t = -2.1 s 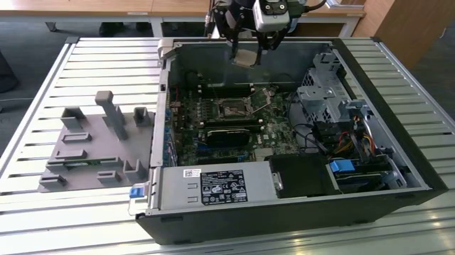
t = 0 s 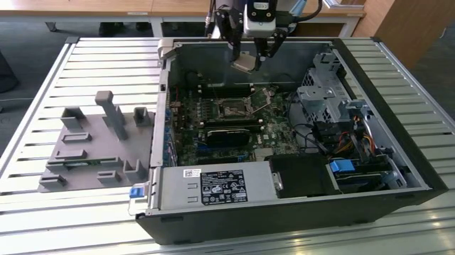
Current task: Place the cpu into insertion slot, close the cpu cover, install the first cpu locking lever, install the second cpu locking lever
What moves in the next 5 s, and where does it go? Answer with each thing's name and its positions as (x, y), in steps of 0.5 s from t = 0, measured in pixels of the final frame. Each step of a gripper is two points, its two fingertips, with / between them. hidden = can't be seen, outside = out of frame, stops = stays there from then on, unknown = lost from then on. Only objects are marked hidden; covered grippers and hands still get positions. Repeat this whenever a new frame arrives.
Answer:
square silver CPU: (245, 62) (245, 63) (245, 64) (245, 65) (245, 67) (245, 67) (245, 68) (245, 70) stops
gripper: (255, 74)/(236, 66) (255, 75)/(237, 67) (255, 76)/(238, 68) (255, 78)/(239, 68) (255, 79)/(239, 69) (254, 80)/(240, 69) (254, 81)/(240, 70) (254, 82)/(241, 71) (253, 84)/(241, 72) stops

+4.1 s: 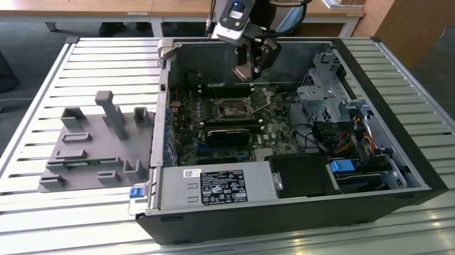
square silver CPU: (245, 72) (245, 72) (245, 73) (245, 74) (245, 75) (244, 76) (244, 77) (243, 80) (242, 82) (242, 85) (242, 86)
gripper: (253, 85)/(242, 72) (253, 86)/(242, 73) (252, 87)/(243, 74) (252, 88)/(244, 75) (251, 89)/(244, 76) (250, 91)/(245, 77) (250, 91)/(245, 78) (249, 93)/(244, 80) (248, 96)/(243, 82) (247, 98)/(243, 84) (247, 100)/(243, 86)

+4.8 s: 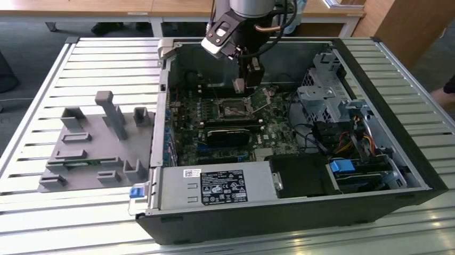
square silver CPU: (242, 86) (241, 87) (241, 89) (241, 90) (240, 91) (240, 92) (239, 94) (239, 96) (237, 97) stops
gripper: (247, 99)/(243, 85) (247, 101)/(242, 88) (247, 103)/(242, 89) (246, 104)/(242, 91) (246, 105)/(242, 92) (246, 106)/(242, 93) (245, 108)/(241, 94) (244, 110)/(240, 97) (243, 111)/(239, 98) stops

